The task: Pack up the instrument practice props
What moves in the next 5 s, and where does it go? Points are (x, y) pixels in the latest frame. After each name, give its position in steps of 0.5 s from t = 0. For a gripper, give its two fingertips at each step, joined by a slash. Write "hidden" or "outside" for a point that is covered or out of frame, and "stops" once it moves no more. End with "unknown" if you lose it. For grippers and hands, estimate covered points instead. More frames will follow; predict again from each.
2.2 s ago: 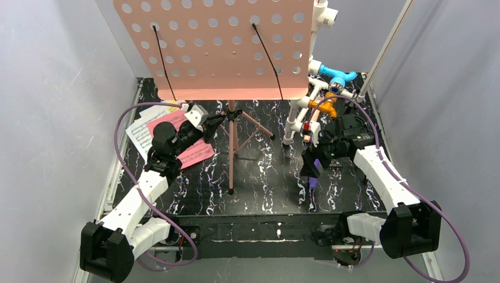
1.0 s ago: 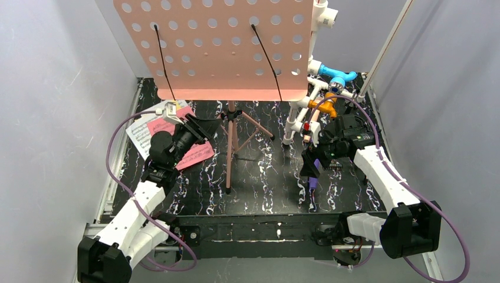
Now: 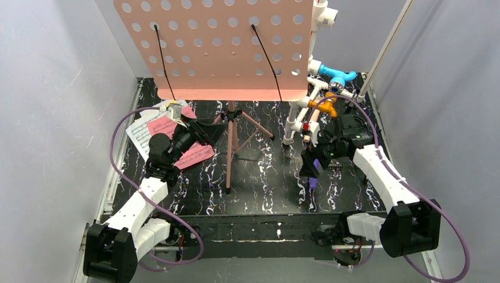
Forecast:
robot's left gripper: (213, 119)/(227, 125) (212, 119)/(223, 122) (216, 110)/(223, 111) (220, 116)/(225, 117) (223, 117)/(225, 117) (223, 116)/(223, 116) (219, 118)/(220, 113) (212, 134)/(216, 129) (210, 139)/(217, 141) (210, 154)/(223, 161) (215, 161)/(233, 173)
robot's right gripper: (299, 174)/(308, 159) (296, 178)/(305, 163) (297, 178)/(305, 163) (297, 178)/(306, 163) (297, 178)/(306, 163) (297, 178)/(306, 163) (297, 178)/(306, 163) (298, 178)/(306, 162) (298, 178)/(307, 162) (298, 182)/(302, 164) (296, 183)/(298, 164)

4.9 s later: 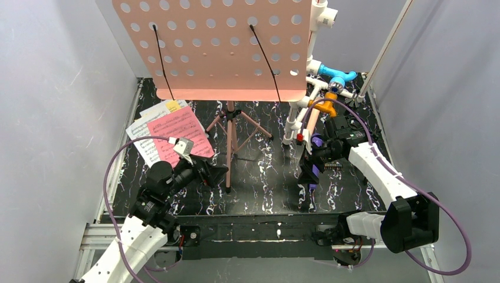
pink perforated music stand: (215, 61) (215, 61) (215, 61) (215, 61) (220, 61) (237, 64) (238, 72) (225, 72) (221, 74) (227, 79) (239, 82)
robot's left gripper: (212, 158)/(228, 167) (217, 160)/(236, 173) (219, 151)/(238, 164) (220, 149)/(238, 159) (227, 139)/(237, 145) (233, 137)/(235, 138) (232, 140)/(233, 141) (232, 144)/(234, 145) (237, 148)/(239, 149) (243, 153)/(245, 154) (252, 158)/(253, 159)
robot's right gripper: (297, 182)/(299, 164) (296, 182)/(298, 164) (296, 184)/(298, 165) (295, 184)/(298, 165) (295, 184)/(298, 165) (296, 184)/(298, 165) (293, 180)/(294, 161) (290, 182)/(289, 163) (292, 182)/(292, 161) (298, 187)/(297, 165) (297, 184)/(294, 161)

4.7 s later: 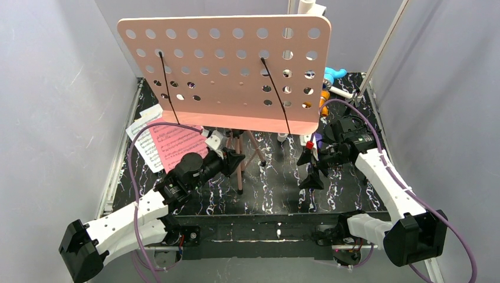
pink perforated music stand: (230, 81) (244, 84) (254, 90) (259, 93) (268, 92) (283, 93) (293, 93) (288, 88) (295, 99) stops
robot's left gripper: (244, 153)/(245, 154) (252, 158)/(253, 159) (260, 163)/(262, 164) (261, 165)/(262, 166) (270, 166)/(271, 167) (276, 168)/(277, 169) (285, 170)/(286, 171) (286, 170)/(287, 171) (275, 162)/(282, 173) (256, 156)/(270, 176) (244, 137)/(260, 156)
robot's right gripper: (298, 187)/(297, 165) (297, 184)/(294, 161) (295, 180)/(292, 158) (293, 173)/(290, 151) (291, 169)/(287, 147) (289, 166)/(286, 144) (285, 167)/(282, 151) (283, 160)/(283, 157) (285, 166)/(284, 162) stops

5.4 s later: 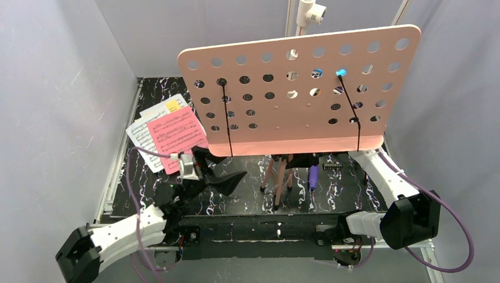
pink perforated music stand: (298, 101) (296, 93) (296, 92) (297, 86) (298, 85) (300, 86) (294, 88) (285, 90) (268, 93) (238, 85) (194, 73)
robot's left gripper: (234, 149)/(246, 170) (258, 166)/(271, 196) (281, 151)/(305, 172) (274, 129)/(294, 137) (284, 129)/(295, 133) (287, 126)/(291, 128) (283, 127)/(286, 129) (270, 128)/(274, 130) (261, 129)/(265, 131) (238, 114)/(242, 115) (217, 108)/(220, 107)
robot's right gripper: (285, 166)/(284, 163) (284, 165)/(283, 161) (284, 164)/(283, 161) (284, 164)/(283, 161) (285, 163)/(284, 160) (285, 165)/(284, 162) (290, 181)/(283, 158) (292, 184)/(284, 161) stops

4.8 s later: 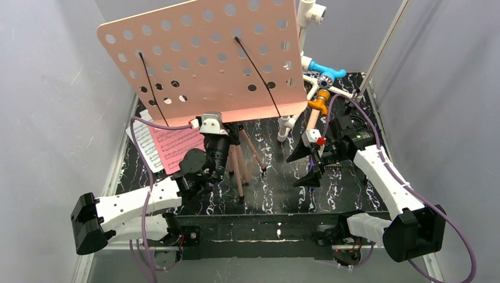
pink perforated music stand: (212, 73) (167, 72) (153, 78) (156, 88) (161, 95) (173, 105) (187, 117) (197, 130) stops
robot's left gripper: (231, 111)/(234, 111) (211, 106)/(214, 105) (194, 102)/(197, 101) (192, 109)/(195, 108) (194, 116)/(196, 114) (198, 120)/(200, 118) (204, 128)/(206, 126) (210, 136)/(212, 134) (213, 143)/(215, 141) (215, 143)/(220, 137) (211, 140)/(224, 126)

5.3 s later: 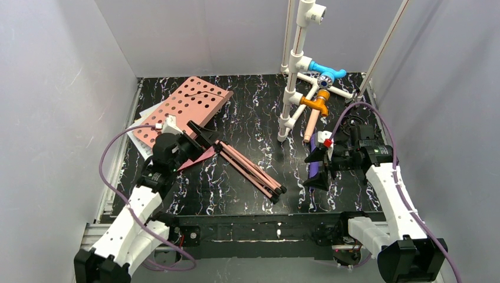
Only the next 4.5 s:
robot's left gripper: (208, 144)/(221, 135) (193, 149)/(211, 147) (169, 152)/(193, 153) (161, 151)/(187, 153) (159, 152)/(185, 155) stops
robot's right gripper: (303, 183)/(305, 162) (314, 171)/(323, 152) (322, 156)/(338, 144) (327, 146)/(346, 136) (329, 137)/(350, 131) stops

